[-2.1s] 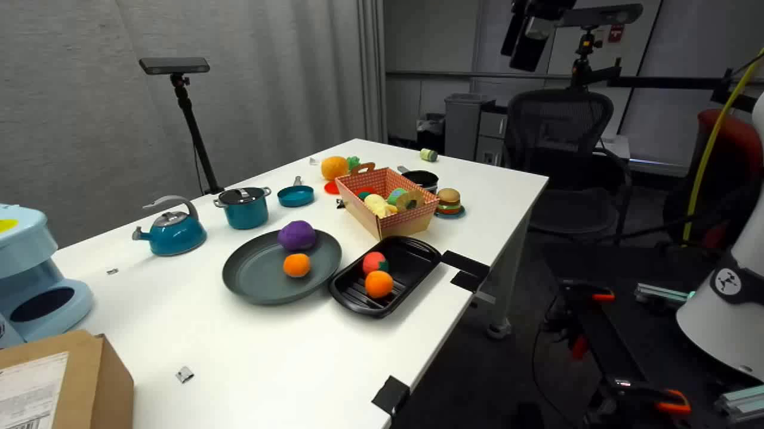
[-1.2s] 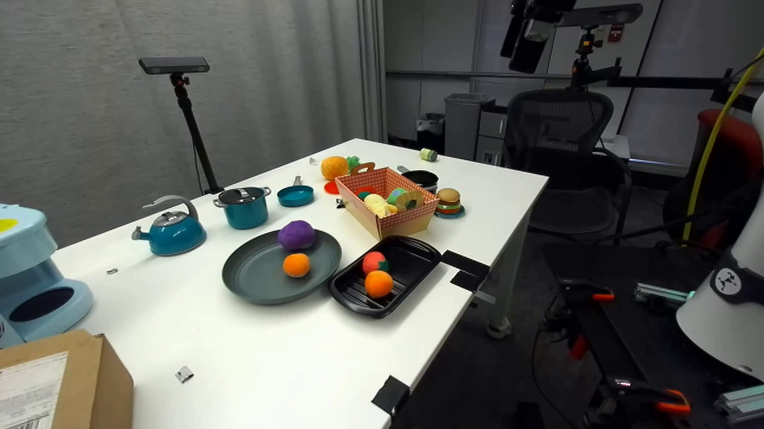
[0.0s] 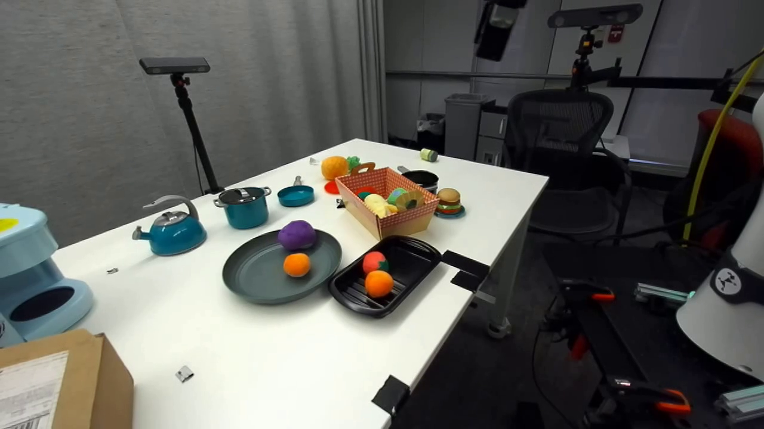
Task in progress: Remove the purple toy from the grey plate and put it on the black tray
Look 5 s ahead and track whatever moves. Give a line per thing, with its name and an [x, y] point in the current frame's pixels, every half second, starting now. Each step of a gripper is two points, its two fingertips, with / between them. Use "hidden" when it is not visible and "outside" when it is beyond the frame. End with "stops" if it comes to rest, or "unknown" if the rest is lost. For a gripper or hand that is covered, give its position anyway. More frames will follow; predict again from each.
gripper: [483, 45]/[485, 58] [363, 59]/[334, 78] [359, 89]/[323, 113] [360, 150]/[326, 181] [352, 200]/[323, 233] [335, 208]/[307, 238] [316, 188]/[286, 214] [307, 182]/[273, 204] [307, 188]/[274, 212] [325, 194]/[296, 218] [324, 205]/[298, 230]

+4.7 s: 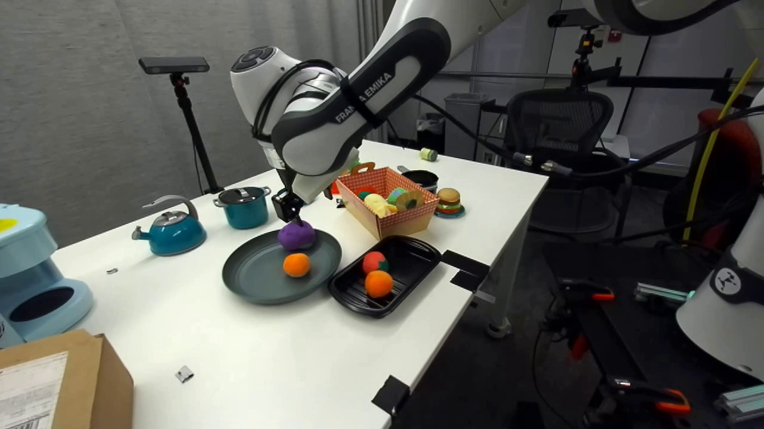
purple plush toy: [297, 236] [297, 236] [297, 236] [297, 236] [299, 236] [300, 236] [309, 236] [315, 239] [315, 240] [322, 238] [333, 238]
grey plate: [282, 266] [282, 266] [282, 266] [282, 266] [282, 266] [282, 266] [282, 266] [282, 266] [282, 266] [286, 264] [296, 256]
gripper: [328, 198]/[301, 222] [316, 210]/[290, 236] [299, 209]/[273, 234] [298, 208]/[274, 231] [302, 212]/[279, 235] [303, 208]/[280, 233] [312, 206]/[290, 231] [318, 211]/[297, 236] [315, 211]/[294, 239] [328, 209]/[309, 237] [340, 217]/[324, 240]

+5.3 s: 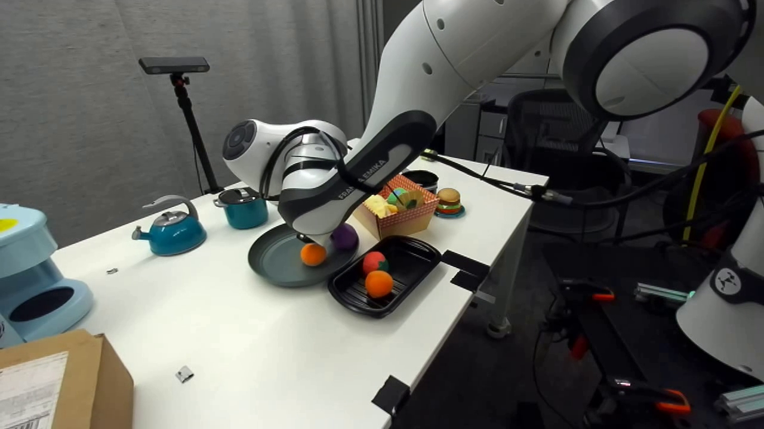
purple plush toy: [341, 237] [344, 229] [346, 220] [354, 214] [389, 217] [424, 221] [425, 229] [417, 238] [409, 247] [404, 248] [399, 249]
gripper: [340, 224]/[333, 235] [334, 217]/[331, 222] [328, 200]/[325, 204] [347, 206]/[344, 211] [385, 208]/[382, 214] [419, 213]/[416, 219] [423, 217]/[420, 222] [422, 219]/[419, 226] [425, 209]/[414, 239] [425, 206]/[413, 245] [425, 206]/[412, 245]

